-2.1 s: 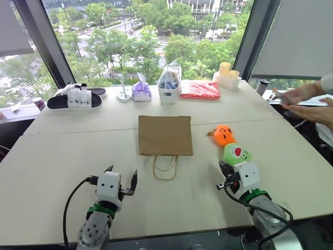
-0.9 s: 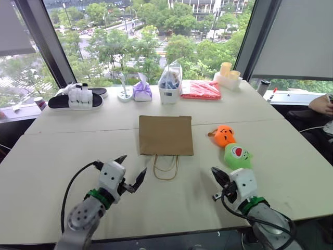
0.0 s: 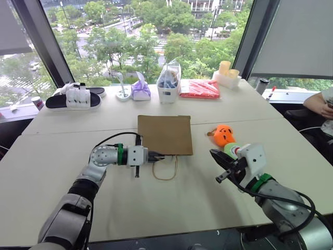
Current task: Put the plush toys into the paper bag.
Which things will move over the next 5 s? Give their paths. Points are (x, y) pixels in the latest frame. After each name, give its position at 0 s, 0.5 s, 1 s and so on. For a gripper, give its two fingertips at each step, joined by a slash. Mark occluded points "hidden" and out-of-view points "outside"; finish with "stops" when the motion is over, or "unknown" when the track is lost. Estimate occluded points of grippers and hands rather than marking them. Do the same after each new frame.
brown paper bag: (165, 136) (169, 134) (170, 138) (171, 140) stops
green plush toy: (237, 156) (237, 156) (237, 156) (237, 156) (237, 156) (236, 155) (229, 150) (198, 140) (172, 140) (169, 147) (168, 147)
left gripper: (164, 155)/(164, 158) (171, 128)/(171, 130) (172, 121)/(172, 123) (170, 113)/(171, 115) (169, 104)/(170, 106) (172, 102)/(173, 104) (173, 102)/(175, 103) (175, 101)/(176, 102) (179, 104)/(180, 105) (175, 99)/(176, 101) (173, 100)/(174, 102)
right gripper: (210, 151)/(211, 149) (183, 155)/(184, 154) (178, 152)/(180, 150) (181, 148)/(185, 145) (201, 153)/(216, 147) (225, 162)/(242, 152) (224, 155)/(236, 147) (201, 145)/(205, 140) (171, 142)/(177, 137) (175, 142)/(190, 131) (217, 138)/(232, 132)

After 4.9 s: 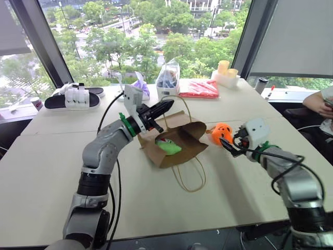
orange plush toy: (223, 134) (215, 139) (206, 144) (193, 149) (186, 142) (182, 139) (181, 138) (181, 137) (182, 133) stops
left gripper: (173, 100)/(174, 102) (173, 101)/(174, 103) (173, 103)/(174, 104) (174, 103)/(175, 104) (174, 102)/(175, 104) (174, 102)/(175, 104) (173, 102)/(175, 104) (170, 102)/(172, 103) (162, 103)/(166, 105) (146, 101)/(162, 108) (135, 117)/(147, 125)
right gripper: (220, 138)/(234, 132) (211, 143)/(223, 137) (204, 148)/(212, 143) (192, 154)/(198, 149) (181, 143)/(191, 137) (181, 152)/(198, 141) (194, 174)/(208, 167) (200, 161)/(203, 159) (202, 136)/(207, 132) (200, 110)/(219, 102) (226, 105)/(247, 103)

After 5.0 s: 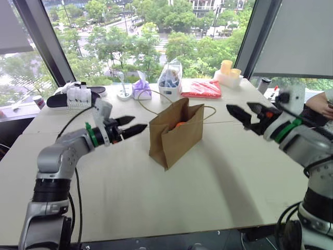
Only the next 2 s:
brown paper bag: (175, 133) (175, 133) (175, 134) (182, 132) (194, 144)
left gripper: (135, 117)/(147, 125) (149, 132)/(159, 146) (162, 132)/(175, 144) (171, 132)/(173, 133) (176, 135)/(179, 137)
right gripper: (226, 105)/(247, 103) (194, 137)/(196, 136) (184, 135)/(186, 134) (194, 136)/(196, 135) (231, 146)/(232, 144)

